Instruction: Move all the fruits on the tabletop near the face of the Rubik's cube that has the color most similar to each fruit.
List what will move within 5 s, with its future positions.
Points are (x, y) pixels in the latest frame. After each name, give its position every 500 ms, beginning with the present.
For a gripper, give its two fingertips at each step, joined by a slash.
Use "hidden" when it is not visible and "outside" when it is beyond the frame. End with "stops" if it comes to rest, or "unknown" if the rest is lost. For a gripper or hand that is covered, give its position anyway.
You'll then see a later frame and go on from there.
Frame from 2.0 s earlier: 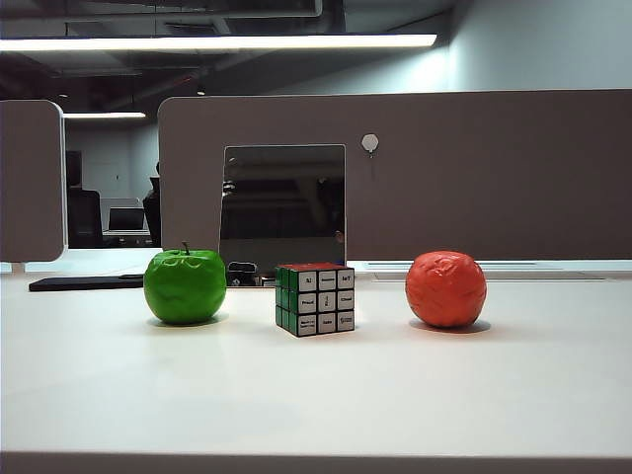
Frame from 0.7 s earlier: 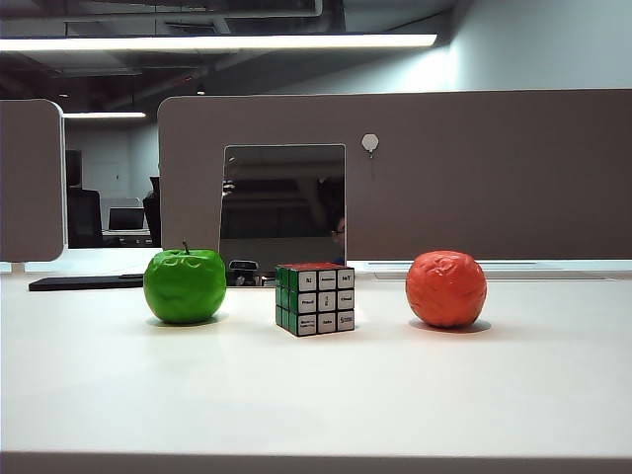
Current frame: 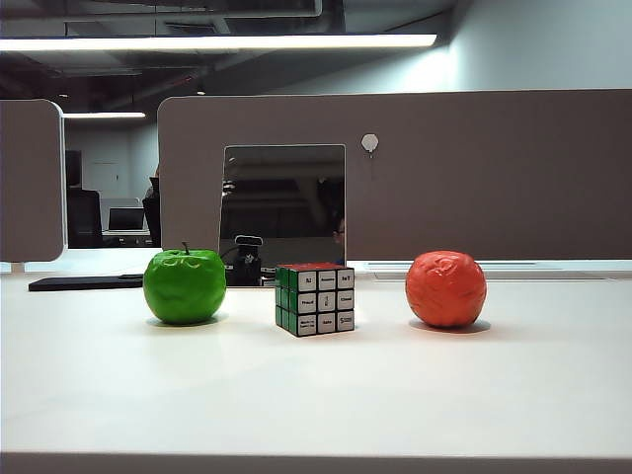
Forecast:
robot's left gripper: outside (3, 57)/(4, 56) (52, 72)/(53, 72) (71, 88)/(72, 87) (64, 102)/(81, 94) (64, 102)/(80, 95) (63, 104)/(80, 97) (63, 107)/(80, 100) (63, 108)/(79, 100) (64, 108)/(80, 100) (76, 117)/(91, 107)
robot's right gripper: outside outside (586, 6)/(586, 6) (474, 106)/(482, 110) (436, 203)/(482, 217) (430, 244)/(479, 250) (423, 260)/(472, 265) (413, 275)/(462, 277) (411, 275)/(461, 277) stops

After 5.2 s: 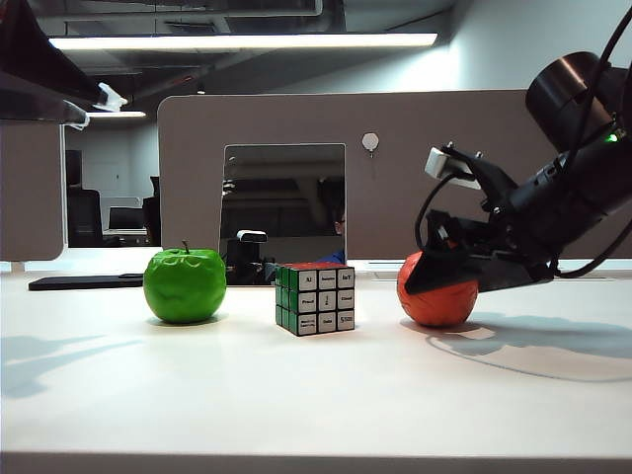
orange-red wrinkled fruit: (437, 289) (436, 288) (434, 287) (407, 253) (365, 224) (332, 217) (325, 220) (311, 228) (306, 228) stops
robot's right gripper: (406, 290)/(456, 291) (402, 288)/(452, 290) (406, 286)/(447, 288) (394, 258)/(434, 264) (319, 206)/(358, 215) (291, 210)/(332, 219) (293, 215)/(337, 217) (277, 227)/(322, 227) (270, 232)/(329, 231) (273, 235)/(329, 234) (274, 235)/(331, 234)

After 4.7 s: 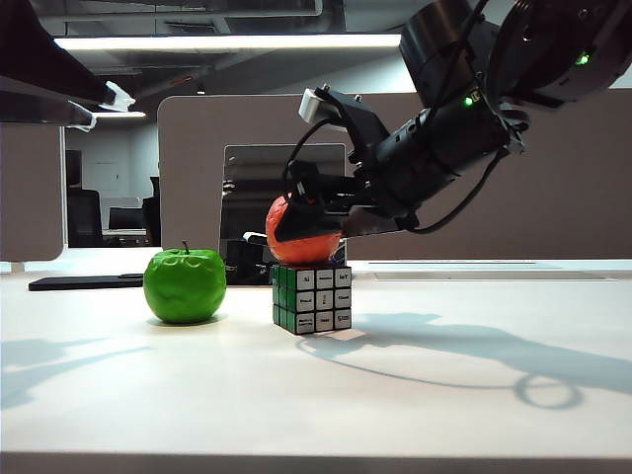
robot's left gripper: (88, 117)/(108, 98) (88, 117)/(108, 99) (88, 117)/(108, 98) (87, 117)/(108, 99) (80, 122)/(103, 106) (78, 123)/(102, 107) (54, 132)/(83, 123) (76, 201)/(125, 192) (92, 189)/(140, 182) (128, 200)/(175, 188) (160, 215)/(206, 204)
robot's right gripper: (273, 235)/(329, 234) (274, 234)/(331, 234) (274, 213)/(332, 214) (278, 141)/(336, 150) (390, 63)/(395, 63) (460, 24)/(460, 24) outside outside outside outside outside

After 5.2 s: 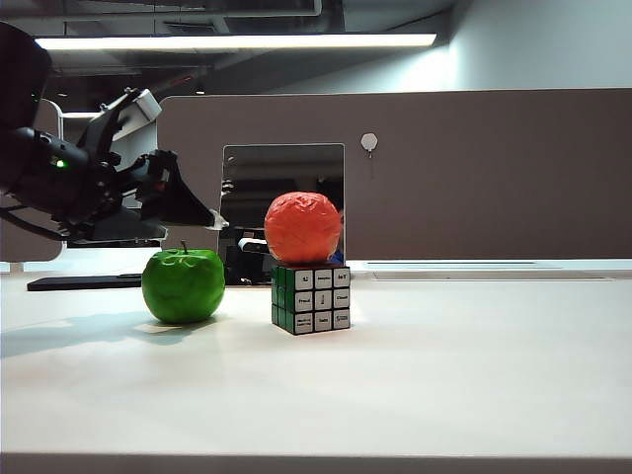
green apple: (185, 286) (187, 286) (189, 286) (197, 286) (227, 289) (227, 288) (246, 284) (295, 273) stops
robot's left gripper: (165, 230)/(211, 220) (164, 267)/(212, 259) (167, 271)/(215, 263) (177, 278)/(222, 271) (200, 301)/(246, 294) (195, 311)/(242, 306) (197, 294)/(244, 285) (198, 262)/(231, 262) (198, 195)/(225, 195) (223, 210)/(246, 210) (207, 218)/(233, 221)

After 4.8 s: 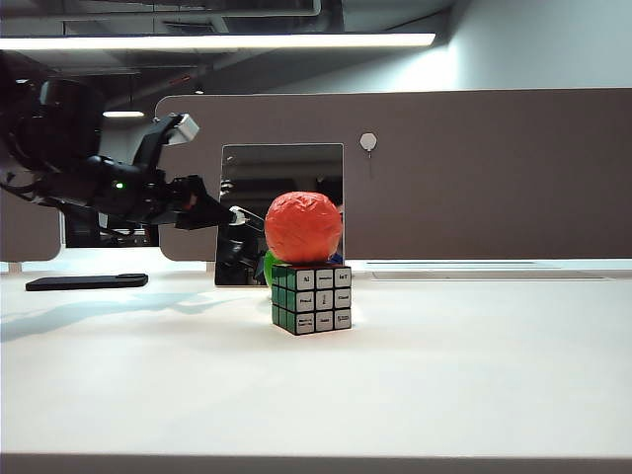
robot's left gripper: (209, 213)/(235, 217) (217, 229)/(239, 233) (241, 233)/(259, 240) (247, 241)/(264, 248) (267, 240)/(284, 249) (275, 238)/(293, 247) (281, 253)/(299, 261) (289, 247)/(307, 256) (291, 254)/(310, 263) stops

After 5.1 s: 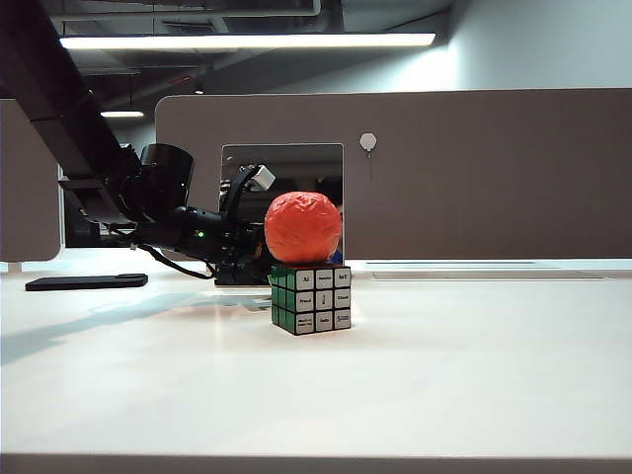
green apple: (296, 271) (293, 269) (276, 269) (264, 270) (242, 270) (233, 272) (225, 272) (217, 274) (210, 275) (207, 276) (213, 276)
robot's left gripper: (290, 253)/(309, 262) (287, 257)/(305, 263) (265, 257)/(284, 259) (257, 263)/(274, 263) (234, 265)/(249, 264) (225, 268)/(237, 268) (217, 268)/(231, 265) (210, 269)/(224, 262) (203, 269)/(218, 263) (200, 274)/(215, 268) (207, 277)/(221, 268)

